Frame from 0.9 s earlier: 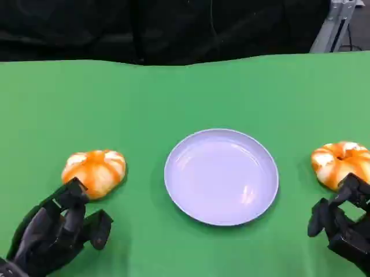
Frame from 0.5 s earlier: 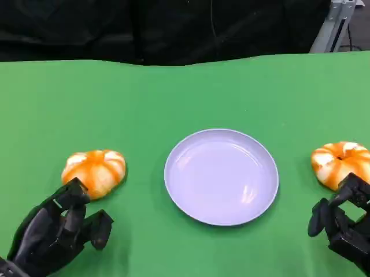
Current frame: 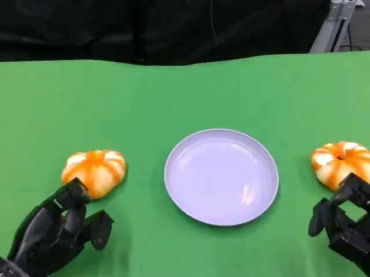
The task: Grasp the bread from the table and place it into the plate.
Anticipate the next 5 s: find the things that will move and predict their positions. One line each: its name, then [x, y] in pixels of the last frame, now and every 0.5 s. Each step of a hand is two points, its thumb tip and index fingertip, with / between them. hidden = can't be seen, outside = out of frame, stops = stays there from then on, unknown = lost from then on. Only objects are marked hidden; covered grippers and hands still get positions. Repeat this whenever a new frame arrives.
orange and white ring bread: [94, 174] [94, 174] [94, 174] [94, 174] [94, 174] [94, 174] [94, 174] [97, 171] [111, 160] [138, 138] [190, 138]
left robot hand: [99, 247]/[86, 196] [99, 247]/[87, 196] [102, 232]/[96, 176] [105, 216]/[105, 157] [107, 204]/[113, 143] [107, 204]/[115, 150] [108, 200]/[116, 154] [109, 191]/[116, 156] [121, 176]/[127, 151] [146, 157]/[152, 130] [194, 159]/[203, 131]
right robot hand: [312, 234]/[332, 204] [312, 234]/[332, 204] [311, 231]/[331, 201] [310, 228]/[330, 199] stops

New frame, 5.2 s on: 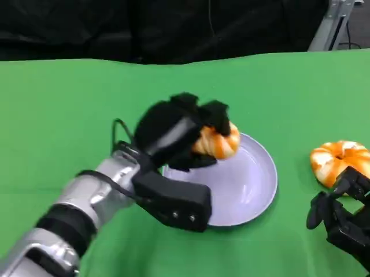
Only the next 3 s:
orange and white ring bread: [213, 140] [223, 163] [228, 164] [228, 185] stops
left robot hand: [216, 161]/[227, 134] [225, 184]/[236, 160] [225, 189]/[250, 149] [227, 198]/[247, 138] [219, 173]/[234, 131] [161, 197]/[159, 157] [104, 221]/[84, 184]

